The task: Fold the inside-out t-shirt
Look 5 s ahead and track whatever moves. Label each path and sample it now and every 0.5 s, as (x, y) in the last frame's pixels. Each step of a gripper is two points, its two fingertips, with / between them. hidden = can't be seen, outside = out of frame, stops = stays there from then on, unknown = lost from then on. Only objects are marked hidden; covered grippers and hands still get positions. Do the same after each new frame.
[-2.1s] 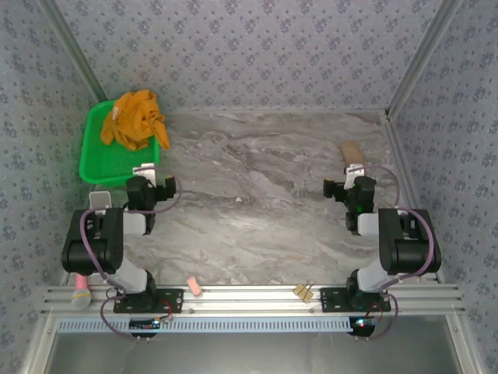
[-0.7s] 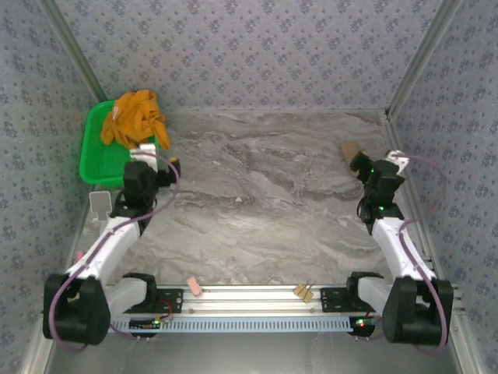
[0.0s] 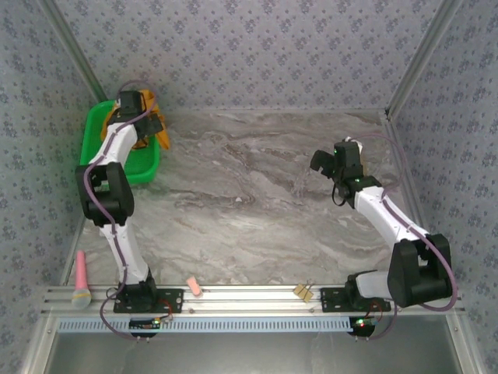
orange t-shirt: (135, 120) (139, 121) (178, 140) (211, 160) (229, 150) (249, 131) (283, 185) (288, 185) (279, 175) (271, 164) (262, 153)
robot's left gripper: (128, 136)/(153, 126) (143, 113)/(143, 113) (233, 108)/(253, 117) (197, 159)/(222, 161) (166, 177)/(193, 172) (179, 174)/(204, 169) (211, 179)/(234, 176) (220, 192)/(242, 190) (214, 151)/(215, 151) (199, 140)/(199, 140) (188, 107)/(188, 107)
robot's right gripper: (319, 158)/(344, 169) (321, 157)/(345, 165) (328, 147)/(355, 157) (267, 161)/(291, 160) (249, 171)/(249, 171) (311, 103)/(311, 102) (302, 200)/(318, 201) (313, 184)/(324, 186) (314, 134)/(314, 134) (325, 135)/(325, 135) (337, 84)/(337, 85)

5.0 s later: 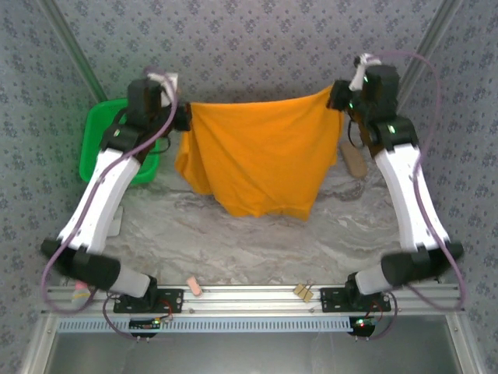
orange t-shirt: (262, 153) (264, 118) (266, 141) (261, 221) (261, 218) (263, 193) (279, 122) (267, 167) (269, 165) (270, 159) (273, 149)
robot's left gripper: (187, 108)/(187, 108) (189, 61)/(189, 61) (187, 132)/(191, 133) (197, 184)/(221, 186) (194, 197)/(207, 196) (203, 155)/(204, 155) (191, 130)/(191, 130) (208, 214)/(208, 214) (208, 207)/(208, 207) (204, 183)/(204, 183) (202, 168)/(202, 168)
robot's right gripper: (337, 86)/(338, 86) (342, 46)/(343, 46) (346, 119)/(346, 119) (321, 177)/(338, 180) (311, 207)/(326, 208) (314, 144)/(314, 144) (330, 146)/(336, 148) (319, 187)/(337, 192) (325, 189)/(333, 192) (340, 150)/(341, 150) (346, 163)/(346, 163)

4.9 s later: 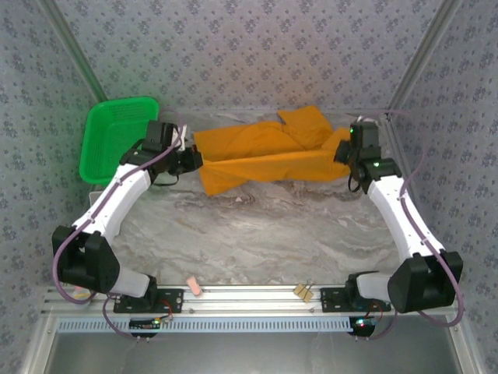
orange t-shirt: (272, 151) (280, 138) (284, 93) (263, 168) (263, 169) (263, 169) (263, 169) (265, 171) (282, 178) (288, 181) (286, 183)
robot's left gripper: (201, 161)/(201, 161) (206, 113)/(206, 113) (201, 92)/(201, 92) (182, 228)/(200, 226) (194, 202)/(211, 199) (197, 203)/(214, 200) (192, 203)/(212, 201) (192, 212)/(210, 209) (220, 228)/(223, 228) (219, 175)/(239, 177) (216, 179)/(233, 180)
robot's right gripper: (350, 148)/(350, 148) (341, 83)/(341, 83) (348, 59)/(348, 59) (323, 225)/(341, 229) (333, 212)/(346, 220) (330, 223)/(330, 223) (319, 223)/(331, 232) (332, 222)/(340, 228) (372, 218)/(373, 219) (340, 177)/(351, 185) (315, 155)/(323, 161)

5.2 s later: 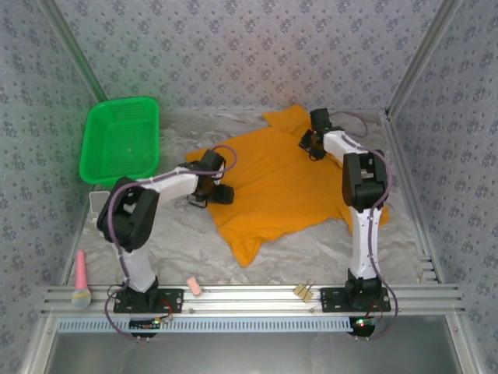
orange t-shirt: (284, 184) (274, 186) (263, 187) (262, 185) (260, 187) (260, 187) (259, 187) stops
robot's left gripper: (211, 199)/(228, 200) (235, 241)/(251, 241) (244, 215)/(261, 217) (204, 227)/(219, 227) (222, 253)/(237, 255) (261, 222)/(274, 237) (288, 225)/(295, 244) (290, 226)/(297, 247) (292, 225)/(296, 237) (296, 216)/(298, 219) (294, 217)/(294, 217)
robot's right gripper: (304, 146)/(311, 151) (250, 139)/(260, 144) (288, 145)/(303, 152) (303, 171)/(309, 174) (281, 143)/(291, 148) (325, 167)/(338, 178) (319, 226)/(324, 232) (320, 220)/(320, 220) (321, 213)/(321, 213) (325, 204)/(325, 204) (322, 200)/(325, 204)

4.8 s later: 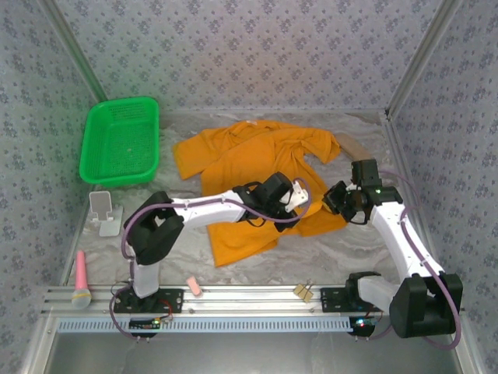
orange t-shirt: (257, 185) (255, 185) (255, 185) (256, 184) (253, 187) (255, 193) (255, 193) (260, 195) (264, 197) (268, 199) (256, 199)
robot's left gripper: (297, 220)/(297, 221) (275, 193)/(275, 193) (272, 176)/(272, 176) (252, 158)/(252, 158) (207, 165)/(213, 165) (236, 179)/(250, 184) (243, 197)/(243, 197) (203, 160)/(204, 159) (226, 186)/(238, 187) (234, 196)/(235, 196) (202, 170)/(203, 169)
robot's right gripper: (324, 203)/(324, 203) (296, 204)/(307, 207) (269, 222)/(284, 214) (273, 211)/(273, 211) (290, 205)/(291, 204) (275, 203)/(284, 193) (276, 206)/(276, 205) (294, 184)/(295, 183) (267, 206)/(270, 197) (256, 213)/(256, 213) (292, 165)/(292, 165)

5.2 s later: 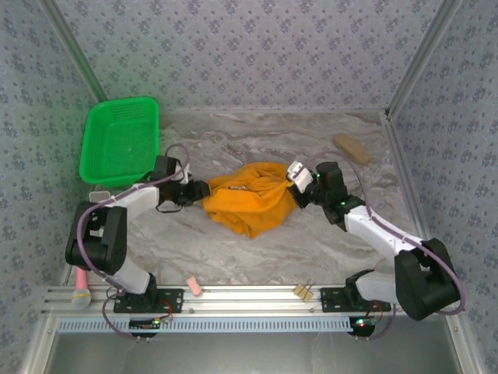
orange t-shirt: (251, 199) (250, 194) (248, 188) (248, 190) (251, 197) (253, 198) (254, 201) (254, 203) (256, 200) (263, 196) (269, 199)
robot's left gripper: (204, 196)/(211, 193) (216, 179)/(231, 179) (221, 198)/(226, 199) (208, 166)/(210, 165) (218, 192)/(232, 194) (232, 203)/(240, 205) (214, 164)/(214, 164) (211, 198)/(223, 196) (232, 204)/(235, 204) (208, 172)/(209, 172) (253, 189)/(265, 189)
robot's right gripper: (287, 183)/(288, 182) (268, 192)/(271, 183) (262, 196)/(263, 196) (290, 148)/(290, 148) (270, 189)/(273, 183) (266, 199)/(267, 194) (281, 167)/(281, 167) (259, 194)/(261, 186) (256, 199)/(256, 199) (282, 162)/(283, 162) (281, 179)/(281, 179)

